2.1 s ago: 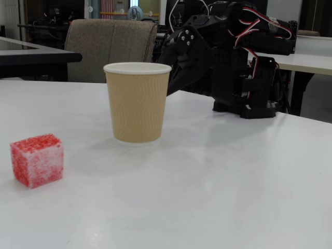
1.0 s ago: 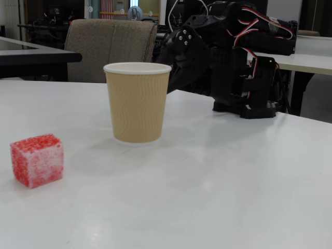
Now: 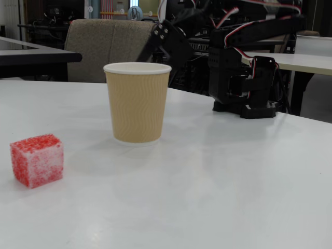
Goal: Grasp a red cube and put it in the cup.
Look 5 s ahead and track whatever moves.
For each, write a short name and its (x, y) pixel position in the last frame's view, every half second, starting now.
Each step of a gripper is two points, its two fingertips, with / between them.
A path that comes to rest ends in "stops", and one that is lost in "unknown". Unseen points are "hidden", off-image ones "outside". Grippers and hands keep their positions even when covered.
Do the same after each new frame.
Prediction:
brown paper cup: (137, 103) (137, 103) (137, 103) (137, 103) (140, 104) (146, 105) stops
black robot gripper: (140, 87)/(133, 81) (110, 74)/(104, 67) (79, 76)/(73, 71) (76, 89)/(74, 88) (71, 95)/(70, 96) (66, 104)/(65, 105) (51, 117)/(49, 119) (29, 121)/(28, 123) (27, 125)/(28, 127) (51, 136)/(65, 139) (63, 140)/(96, 144)

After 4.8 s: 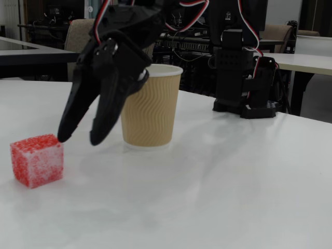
red cube: (37, 160) (42, 156) (63, 149) (60, 151) (50, 149) (33, 145) (27, 144) stops
black robot gripper: (61, 140)/(95, 143) (66, 141)/(98, 145) (80, 147)/(115, 153) (78, 148)/(112, 154) (71, 161)/(101, 170) (56, 161)/(76, 171) (66, 138)/(87, 144) (61, 121)/(84, 123) (52, 117)/(80, 116) (33, 118)/(55, 117) (11, 113)/(19, 112)

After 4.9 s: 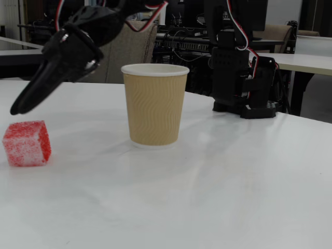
red cube: (26, 144) (26, 144) (26, 146) (26, 148) (27, 148) (29, 149) (28, 145) (19, 112) (41, 63) (82, 30) (112, 21)
black robot gripper: (13, 113)/(22, 112) (4, 114)/(8, 115) (8, 127)/(18, 132) (10, 140)/(25, 148) (8, 151)/(21, 160) (23, 154)/(35, 167) (28, 154)/(38, 167) (20, 123)/(27, 133) (38, 77)/(47, 82) (76, 47)/(88, 46) (105, 40)/(120, 36)

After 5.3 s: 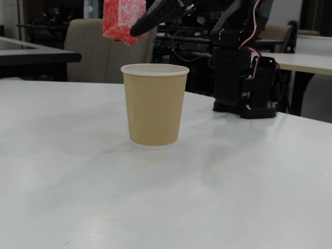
red cube: (125, 18) (141, 16) (153, 15) (156, 18) (159, 20) hidden hidden hidden hidden hidden hidden
black robot gripper: (116, 38)/(133, 33) (132, 36)/(150, 31) (143, 34)/(162, 29) (146, 36)/(167, 30) (148, 38)/(171, 32) (155, 46)/(183, 32) (161, 53)/(188, 30) (151, 48)/(160, 14) (137, 38)/(137, 3) (140, 49)/(135, 22) (154, 76)/(149, 59)

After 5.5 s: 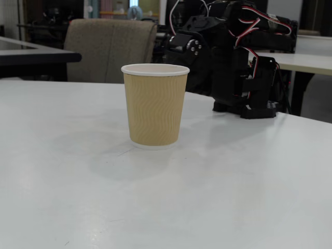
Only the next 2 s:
black robot gripper: (169, 102)/(163, 96) (172, 102)/(168, 97) (176, 103)/(172, 97) (179, 103)/(176, 98) (179, 103)/(176, 98)

